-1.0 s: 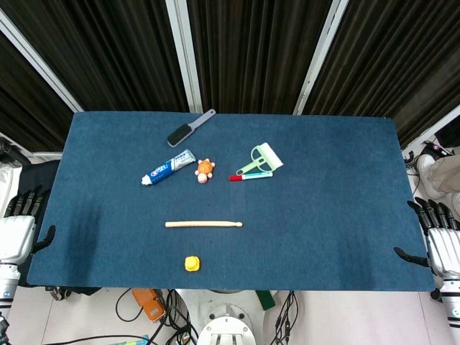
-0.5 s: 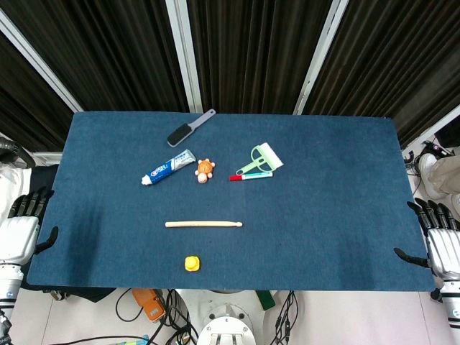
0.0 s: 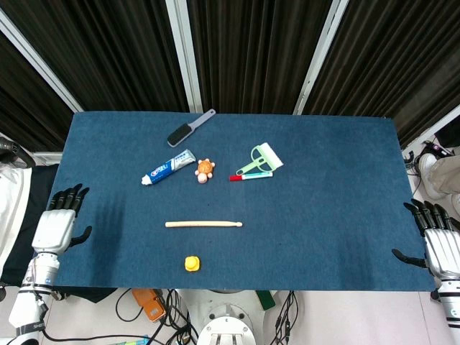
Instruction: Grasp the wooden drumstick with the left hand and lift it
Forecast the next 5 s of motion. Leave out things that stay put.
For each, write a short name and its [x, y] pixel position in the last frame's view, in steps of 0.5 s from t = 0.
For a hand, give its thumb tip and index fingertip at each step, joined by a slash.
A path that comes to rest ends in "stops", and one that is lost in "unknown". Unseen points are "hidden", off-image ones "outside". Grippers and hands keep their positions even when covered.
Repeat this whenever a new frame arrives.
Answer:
left robot hand: [90, 226]/[88, 188] [139, 231]/[142, 190] [169, 236]/[175, 199] [192, 235]/[200, 204] [190, 232]/[197, 206] [193, 232]/[199, 210] [197, 233]/[204, 212] [199, 232]/[206, 213] [201, 232]/[207, 214] [204, 231]/[209, 216] [202, 223]/[205, 211]

